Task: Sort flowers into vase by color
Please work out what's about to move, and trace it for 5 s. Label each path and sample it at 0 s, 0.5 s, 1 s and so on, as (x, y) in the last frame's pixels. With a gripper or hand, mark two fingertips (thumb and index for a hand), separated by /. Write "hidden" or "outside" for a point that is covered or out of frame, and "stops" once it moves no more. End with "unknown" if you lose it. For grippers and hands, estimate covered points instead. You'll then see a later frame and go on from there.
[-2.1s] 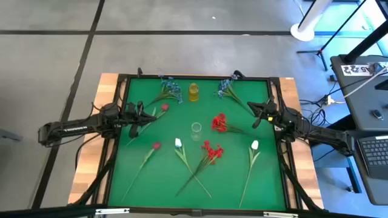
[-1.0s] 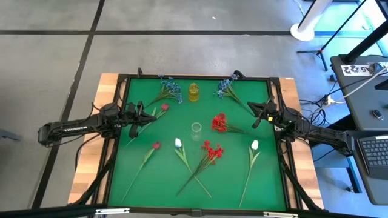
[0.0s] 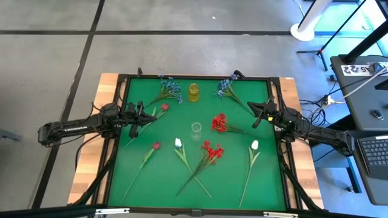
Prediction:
robot's right gripper: (247, 103)/(247, 103) (247, 103)/(247, 103) (247, 103)/(247, 103) (247, 103)/(247, 103) (247, 103)/(247, 103) (247, 103)/(247, 103) (247, 103)/(247, 103) (255, 99)/(255, 99) (245, 96)/(245, 95) (233, 103)/(233, 103) (236, 120)/(238, 117)

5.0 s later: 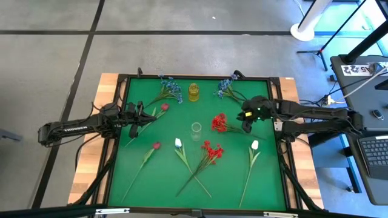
red flower bunch: (227, 125) (227, 125) (227, 125) (224, 122) (216, 111) (210, 88) (216, 97) (219, 102) (206, 104) (197, 107) (198, 111)
robot's right gripper: (236, 120)/(238, 117) (234, 130)/(237, 122) (231, 131)/(234, 122) (230, 129)/(231, 127) (221, 113)/(221, 113) (209, 95)/(209, 94) (215, 101)/(215, 101) (209, 107)/(209, 107) (197, 109)/(197, 109) (192, 114)/(192, 111) (195, 121)/(194, 112)

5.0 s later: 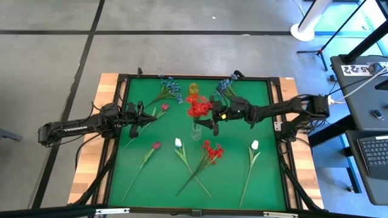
pink tulip: (152, 120) (152, 120) (152, 120) (152, 120) (152, 120) (152, 120) (152, 120) (152, 120) (152, 120) (153, 120) (157, 114)
robot's left gripper: (156, 119)/(156, 119) (156, 119)/(156, 119) (156, 119)/(156, 119) (155, 117)/(155, 117) (151, 110)/(151, 110) (149, 111)/(149, 111) (150, 121)/(151, 123) (148, 120)/(152, 124) (151, 121)/(155, 125) (151, 122)/(153, 124) (158, 119)/(158, 119)
robot's right gripper: (195, 121)/(194, 112) (206, 120)/(206, 109) (221, 112)/(223, 101) (230, 117)/(231, 107) stops

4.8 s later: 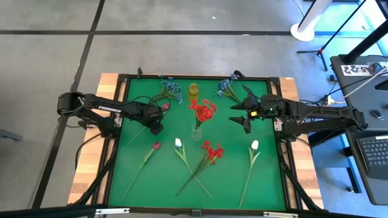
pink tulip: (153, 119) (163, 106) (168, 102) (178, 107) (191, 106) (198, 109) (199, 119) (196, 125) (199, 129) stops
robot's left gripper: (152, 122)/(152, 123) (167, 110)/(168, 110) (169, 114)/(169, 115) (184, 116)/(184, 117) (196, 110)/(196, 111) (200, 113)/(200, 114) (199, 118)/(200, 123) (190, 116)/(192, 125) (169, 127)/(171, 136) (144, 149)/(148, 156) (139, 160)/(144, 166)

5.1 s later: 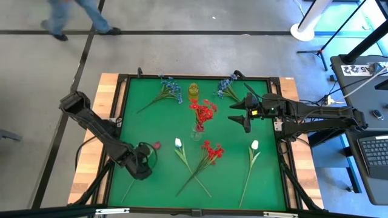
pink tulip: (144, 163) (152, 158) (160, 152) (168, 139) (174, 129) (171, 114) (170, 105) (176, 105) (181, 110) (186, 115) (189, 119)
passer-by's hand: outside outside (209, 17)/(206, 20) (252, 21)/(249, 24) outside outside outside outside outside outside outside
robot's left gripper: (141, 161)/(145, 168) (141, 162)/(144, 166) (156, 157)/(156, 157) (168, 138)/(168, 138) (179, 131)/(179, 131) (177, 115)/(177, 115) (177, 109)/(177, 110) (186, 108)/(186, 108) (195, 110)/(195, 111) (197, 116)/(197, 117) (197, 116)/(197, 123)
robot's right gripper: (228, 117)/(230, 107) (228, 117)/(230, 107) (228, 117)/(230, 107) (228, 117)/(230, 108) (224, 119)/(226, 110) (228, 124)/(230, 112) (235, 128)/(236, 116) stops

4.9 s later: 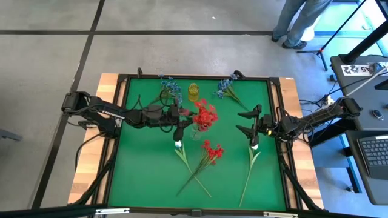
blue flower bunch: (230, 92) (230, 92) (230, 92) (230, 92) (230, 92) (230, 92) (230, 92) (229, 93) (224, 89) (220, 74) (221, 65)
robot's left gripper: (197, 115)/(197, 121) (190, 111)/(192, 122) (170, 110)/(173, 121) (162, 115)/(166, 124) (169, 112)/(172, 120) (171, 113)/(173, 120) (172, 114)/(173, 122) stops
robot's right gripper: (236, 126)/(237, 115) (236, 126)/(237, 115) (236, 126)/(237, 115) (238, 109)/(245, 101) (237, 101)/(244, 95) (234, 101)/(241, 95) (234, 104)/(240, 98) (234, 103)/(238, 100) (230, 101)/(230, 100) (224, 86)/(225, 86) (220, 78)/(220, 77)

